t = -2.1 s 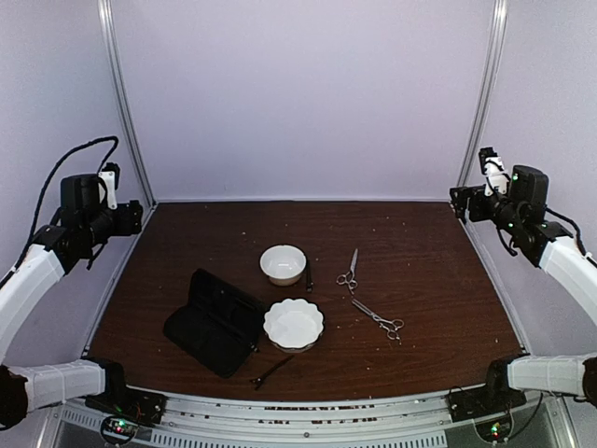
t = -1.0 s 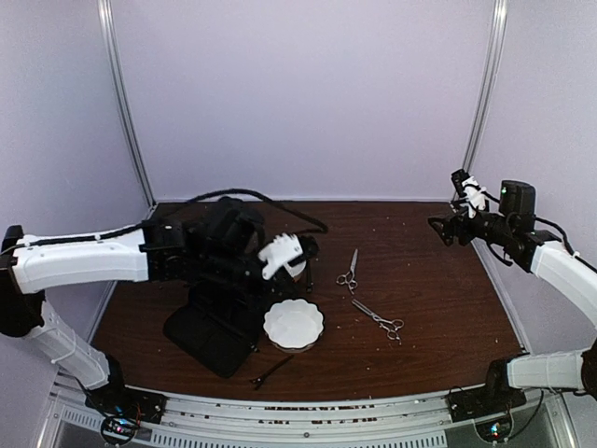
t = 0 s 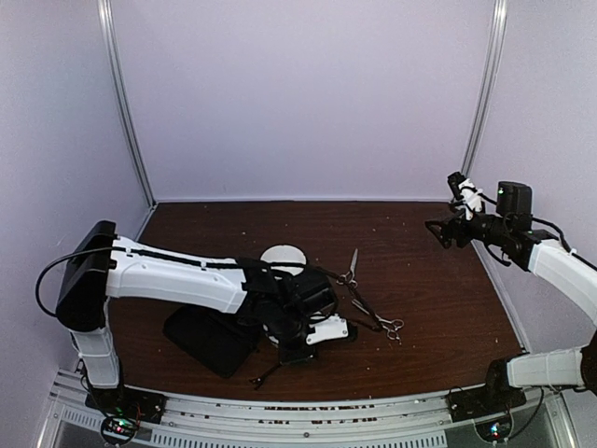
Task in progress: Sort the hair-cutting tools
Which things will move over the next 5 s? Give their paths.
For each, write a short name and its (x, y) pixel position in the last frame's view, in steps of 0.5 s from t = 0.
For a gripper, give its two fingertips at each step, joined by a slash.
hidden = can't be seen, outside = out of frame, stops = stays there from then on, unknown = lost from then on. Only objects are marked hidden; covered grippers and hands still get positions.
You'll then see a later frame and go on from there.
white scalloped bowl: (294, 325) (294, 324) (293, 321) hidden hidden hidden (283, 276) stops
white round bowl: (283, 264) (283, 264) (283, 264) (282, 257) (281, 244) (281, 237) stops
left gripper: (285, 364)/(312, 359) (286, 357)/(314, 353) (286, 354)/(313, 350) (283, 341)/(308, 337) (276, 319)/(299, 312) (265, 307)/(289, 296) (218, 302)/(236, 280) (184, 304)/(193, 280) (175, 306)/(181, 285) (175, 315)/(185, 294) (176, 314)/(185, 297)
right gripper: (444, 247)/(425, 223) (443, 250)/(424, 227) (443, 250)/(424, 227) (443, 250)/(424, 227) (443, 251)/(424, 228) (443, 251)/(423, 228) (437, 259)/(414, 239) (386, 297)/(375, 278) (311, 345)/(326, 328) (288, 359)/(295, 343) (280, 372)/(278, 360)

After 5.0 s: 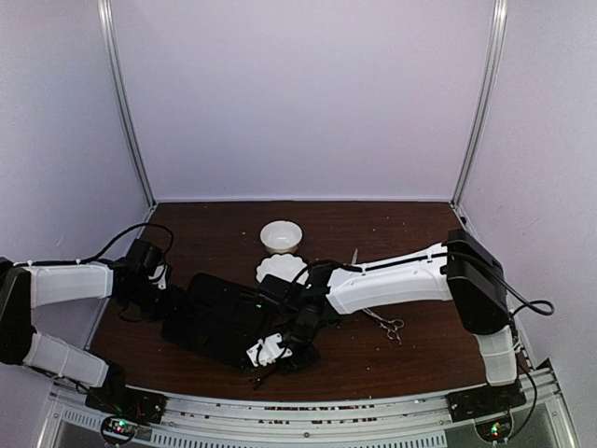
black zippered tool case: (217, 318) (218, 319) (219, 319) (222, 321) (231, 321) (240, 323) (285, 330) (303, 331) (308, 331) stops
black hair clip: (271, 371) (276, 367) (287, 354) (306, 312) (316, 288) (317, 287) (320, 287) (326, 289) (330, 304) (293, 329) (272, 341)
left gripper: (176, 315)/(186, 297) (178, 311)/(184, 301) (179, 311)/(183, 304) (182, 314)/(185, 308) (185, 333)/(187, 327) (199, 339)/(202, 333) (236, 341)/(238, 335) (248, 336)/(254, 328) (240, 322)/(254, 312) (213, 305)/(229, 294) (203, 308)/(219, 297)
right gripper: (280, 372)/(278, 359) (284, 365)/(281, 361) (298, 352)/(297, 348) (313, 313)/(313, 308) (323, 291)/(323, 287) (325, 290)/(325, 286) (327, 290)/(327, 285) (334, 292)/(334, 287) (339, 306)/(339, 302) (302, 330)/(301, 326) (280, 342)/(279, 337)

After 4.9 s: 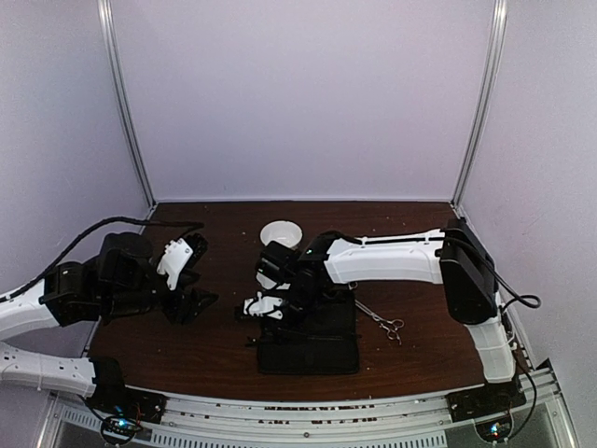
black hair clip: (272, 341) (280, 344) (286, 347) (288, 347) (289, 347) (289, 347) (289, 347) (280, 349) (270, 361) (280, 362) (297, 364)
left gripper: (202, 307)/(218, 297) (207, 313)/(223, 303) (224, 324)/(241, 314) (250, 338)/(268, 328) (266, 346)/(284, 337) (267, 347)/(282, 340) (268, 347)/(281, 343) (261, 349)/(270, 348) (253, 363)/(262, 362) (264, 365)/(272, 365) (280, 364)/(289, 364)
right gripper: (280, 342)/(279, 337) (289, 346)/(287, 335) (324, 329)/(316, 317) (375, 296)/(357, 285) (405, 276)/(381, 267) (402, 278)/(378, 269) (398, 280)/(374, 272) (391, 287)/(368, 281) (380, 297)/(358, 294) stops

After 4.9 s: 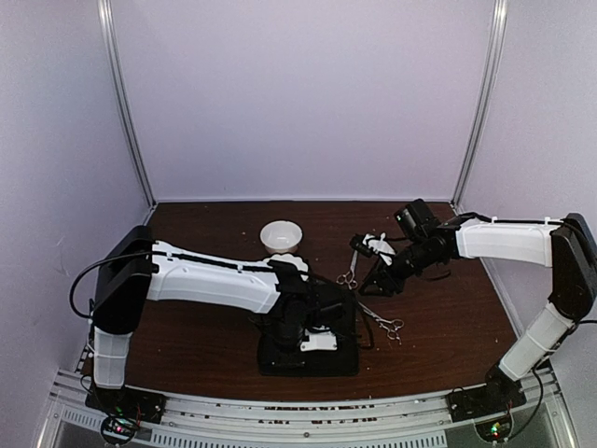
black zippered tool case: (308, 333) (308, 333) (308, 333) (308, 333) (308, 332) (308, 332) (308, 332) (308, 332) (287, 329) (254, 328) (252, 326)
black hair clip: (297, 364) (298, 364) (298, 364) (306, 364) (316, 363) (316, 363) (316, 363) (316, 363) (300, 359) (267, 356) (263, 355)
left gripper: (281, 364)/(288, 364) (279, 365)/(293, 363) (261, 369)/(274, 368) (263, 372)/(273, 371) (272, 372)/(282, 370) (248, 337)/(260, 332) (252, 315)/(266, 295) (255, 312)/(265, 298) (230, 318)/(238, 302) (203, 321)/(211, 304) (205, 320)/(212, 304)
right gripper: (382, 295)/(359, 293) (382, 295)/(360, 293) (382, 295)/(360, 293) (382, 295)/(361, 293) (382, 295)/(361, 293) (389, 290)/(366, 287) (393, 300)/(370, 298) (394, 301)/(370, 299) (390, 300)/(368, 299) (365, 291)/(347, 288) (332, 288)/(318, 283)

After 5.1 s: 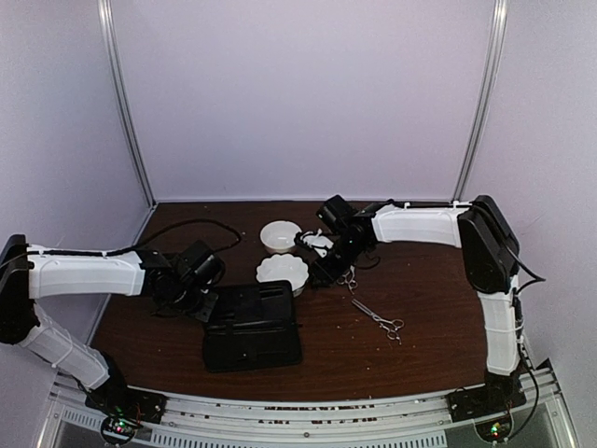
black zippered tool case: (252, 326) (254, 326) (266, 331) (288, 340) (293, 342) stops
black hair clip: (262, 355) (264, 355) (278, 360) (300, 370) stops
black hair clip: (312, 274) (312, 274) (320, 269) (345, 253) (339, 270) (330, 320) (328, 333) hidden hidden hidden hidden
left gripper: (205, 319)/(213, 303) (206, 322)/(213, 305) (216, 328)/(223, 310) (235, 337)/(244, 320) (244, 338)/(260, 323) (262, 337)/(283, 327) (300, 339)/(315, 329) (325, 349)/(338, 338) (341, 356)/(354, 347) (356, 363)/(370, 356) (337, 348)/(351, 340)
right gripper: (323, 287)/(310, 281) (318, 288)/(311, 284) (327, 282)/(324, 279) (357, 268)/(353, 265) (356, 285)/(352, 280) (349, 328)/(345, 323) (352, 338)/(347, 333) (362, 333)/(355, 328) (399, 307)/(383, 302) (435, 281)/(411, 276) (436, 287)/(410, 282)

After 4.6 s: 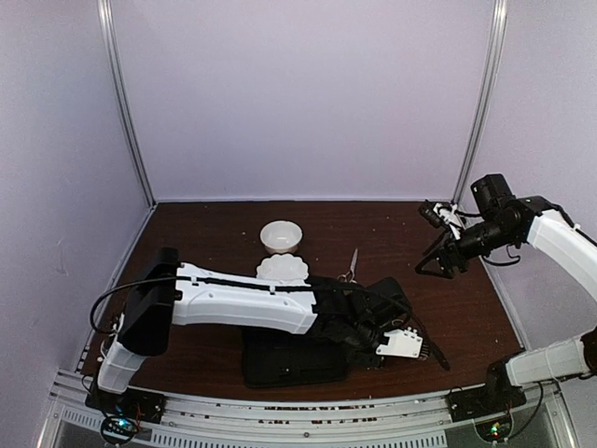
black zippered tool case: (293, 342) (293, 342) (293, 342) (293, 342) (293, 342) (293, 342) (293, 342) (293, 341) (287, 334) (276, 324) (278, 328)
black hair clip: (304, 371) (304, 371) (304, 371) (304, 371) (304, 371) (304, 371) (304, 371) (304, 370) (294, 363) (276, 355) (281, 359)
left gripper: (359, 365)/(373, 357) (331, 344)/(345, 336) (304, 323)/(318, 315) (272, 310)/(286, 301) (239, 314)/(250, 301) (235, 318)/(245, 302) (236, 321)/(245, 302) (239, 326)/(246, 310) (241, 323)/(246, 312) (239, 311)/(245, 300) (243, 316)/(249, 304)
right gripper: (442, 276)/(416, 271) (434, 289)/(409, 284) (426, 303)/(401, 298) (415, 325)/(393, 320) (397, 361)/(386, 355) (393, 359)/(388, 353) (391, 357)/(389, 352) (391, 355)/(389, 351) (392, 352)/(390, 347) stops

